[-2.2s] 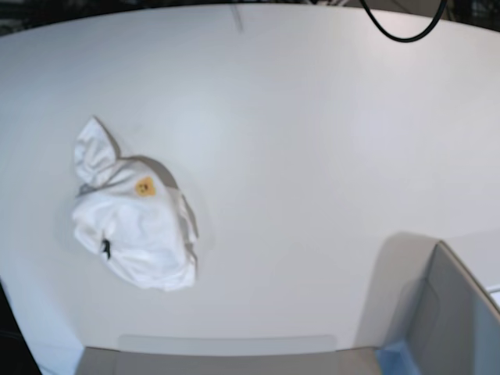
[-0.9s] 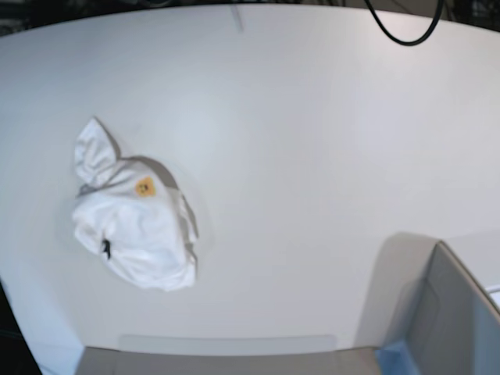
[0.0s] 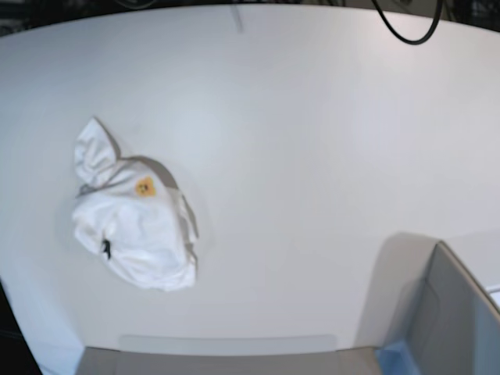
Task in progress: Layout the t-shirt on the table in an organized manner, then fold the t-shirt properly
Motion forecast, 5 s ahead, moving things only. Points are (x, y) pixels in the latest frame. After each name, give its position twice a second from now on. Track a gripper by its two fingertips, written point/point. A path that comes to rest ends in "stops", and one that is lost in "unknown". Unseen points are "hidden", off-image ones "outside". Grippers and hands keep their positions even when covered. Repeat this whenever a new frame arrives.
robot's left gripper: outside (377, 35)/(377, 35) (290, 89)/(281, 86) (265, 112)/(256, 108) (265, 118)/(256, 114) (265, 123)/(256, 120) (265, 124)/(256, 120) (213, 142)/(204, 136) (138, 126)/(126, 110) (154, 146)/(130, 122) (166, 143)/(139, 122)
robot's right gripper: outside (91, 46)/(90, 46) (66, 125)/(54, 124) (87, 142)/(71, 147) (101, 151)/(80, 158) (116, 158)/(99, 163) (135, 171)/(134, 171) (101, 144)/(84, 147) (51, 130)/(33, 126) (52, 116)/(36, 111) (86, 131)/(69, 127)

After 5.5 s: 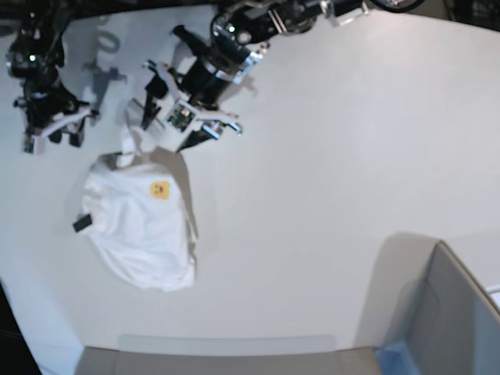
white printed t-shirt: (140, 213) (151, 214) (166, 216) (166, 216) (166, 216) (166, 216) (166, 215) (166, 215) (166, 215) (165, 216) (166, 221)
robot's left gripper: (167, 139)/(139, 118) (190, 127)/(163, 105) (237, 151)/(206, 136) (226, 161)/(196, 147) (227, 173)/(199, 159) (212, 167)/(207, 165) (229, 229)/(227, 228) (230, 170)/(211, 161) (214, 159)/(195, 147) (225, 171)/(207, 159) (189, 196)/(188, 195)
robot's right gripper: (74, 145)/(57, 140) (163, 164)/(144, 167) (140, 150)/(120, 153) (95, 121)/(76, 119) (98, 115)/(79, 112) (98, 112)/(79, 110) (101, 126)/(83, 122) (102, 129)/(84, 125) (102, 123)/(84, 119) stops

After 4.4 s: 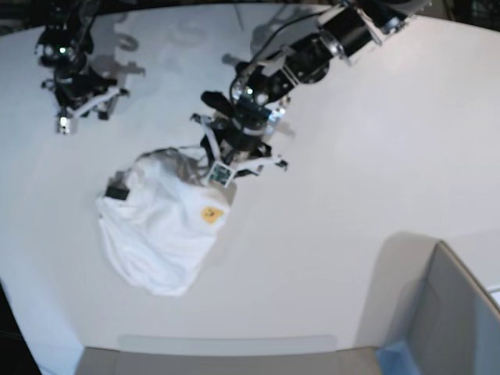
white printed t-shirt: (166, 215) (163, 220) (206, 225) (226, 224) (238, 223) (250, 219) (255, 216) (255, 216) (254, 217) (245, 223) (225, 213)
robot's left gripper: (226, 168)/(208, 157) (194, 184)/(193, 183) (287, 229)/(285, 229) (321, 186)/(319, 187) (353, 170)/(338, 172) (335, 173)/(313, 165) (326, 160)/(308, 143) (332, 176)/(317, 158) (317, 189)/(316, 187) (302, 225)/(299, 224) (245, 204)/(242, 203)
robot's right gripper: (101, 118)/(84, 114) (102, 120)/(84, 116) (97, 123)/(80, 119) (98, 129)/(81, 125) (99, 123)/(82, 119) (100, 122)/(83, 118) (100, 117)/(83, 113) (105, 117)/(88, 112) (104, 116)/(87, 112) (104, 117)/(87, 113) (103, 122)/(86, 118)

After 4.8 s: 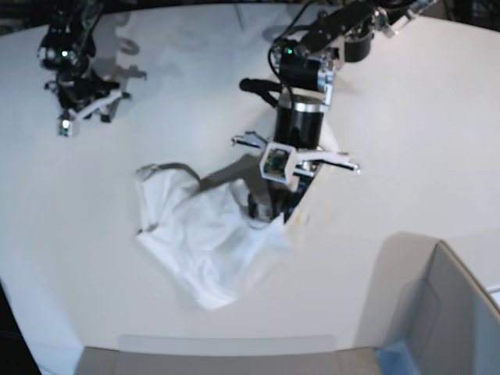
white printed t-shirt: (228, 223) (220, 198) (275, 206) (280, 205) (281, 205) (281, 205) (278, 196) (275, 186) stops
robot's left gripper: (276, 214)/(273, 213) (292, 251)/(288, 251) (400, 246)/(383, 246) (390, 224)/(367, 224) (384, 189)/(361, 188) (383, 187)/(360, 186) (377, 186)/(355, 186) (374, 185)/(351, 186) (372, 179)/(350, 180) (372, 178)/(349, 179) (372, 175)/(350, 175)
robot's right gripper: (104, 121)/(87, 116) (99, 122)/(82, 118) (102, 122)/(84, 118) (118, 162)/(99, 161) (165, 189)/(146, 189) (167, 186)/(152, 184) (157, 181)/(156, 181) (161, 98)/(160, 99) (169, 88)/(165, 92) (181, 110)/(156, 125) (197, 102)/(170, 112)

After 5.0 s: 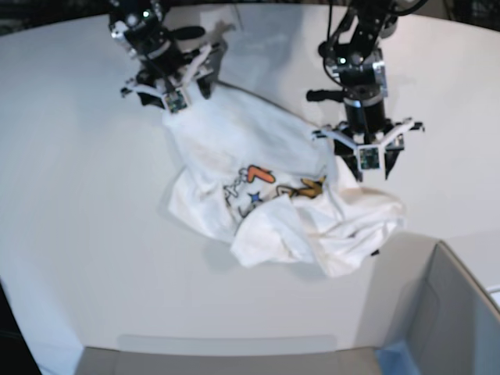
white printed t-shirt: (275, 182) (275, 182) (275, 182) (275, 182) (275, 181) (275, 180) (278, 181) (290, 178) (299, 171) (301, 167) (304, 166)
robot's left gripper: (372, 175)/(350, 175) (372, 175)/(349, 175) (372, 175)/(349, 175) (371, 174)/(349, 175) (372, 182)/(350, 182) (335, 192)/(309, 178) (355, 202)/(330, 192) (381, 181)/(379, 181) (390, 156)/(374, 160) (388, 149)/(369, 148) (414, 152)/(395, 156)
robot's right gripper: (197, 102)/(170, 112) (180, 115)/(152, 122) (175, 109)/(167, 111) (173, 118)/(172, 119) (200, 107)/(199, 108) (189, 90)/(188, 91) (191, 92)/(190, 93) (159, 117)/(158, 118) (156, 122)/(155, 123) stops

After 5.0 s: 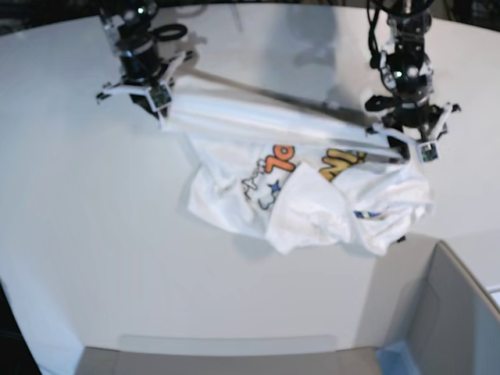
white printed t-shirt: (304, 166) (302, 163) (302, 163) (302, 163) (301, 163) (305, 162) (313, 160) stops
robot's left gripper: (414, 152)/(395, 156) (401, 142)/(377, 143) (385, 158)/(366, 147) (373, 152)/(358, 137) (368, 164)/(367, 163) (389, 177)/(388, 177) (442, 101)/(442, 102) (443, 106)/(438, 114) (408, 110)/(400, 117) (414, 108)/(398, 122) (459, 98)/(444, 118)
robot's right gripper: (153, 121)/(152, 122) (153, 122)/(152, 123) (153, 122)/(152, 123) (153, 121)/(152, 122) (152, 122)/(151, 123) (151, 125)/(150, 126) (151, 128)/(150, 128) (151, 131)/(149, 131) (158, 128)/(157, 129) (163, 136)/(162, 137) (174, 126)/(173, 126)

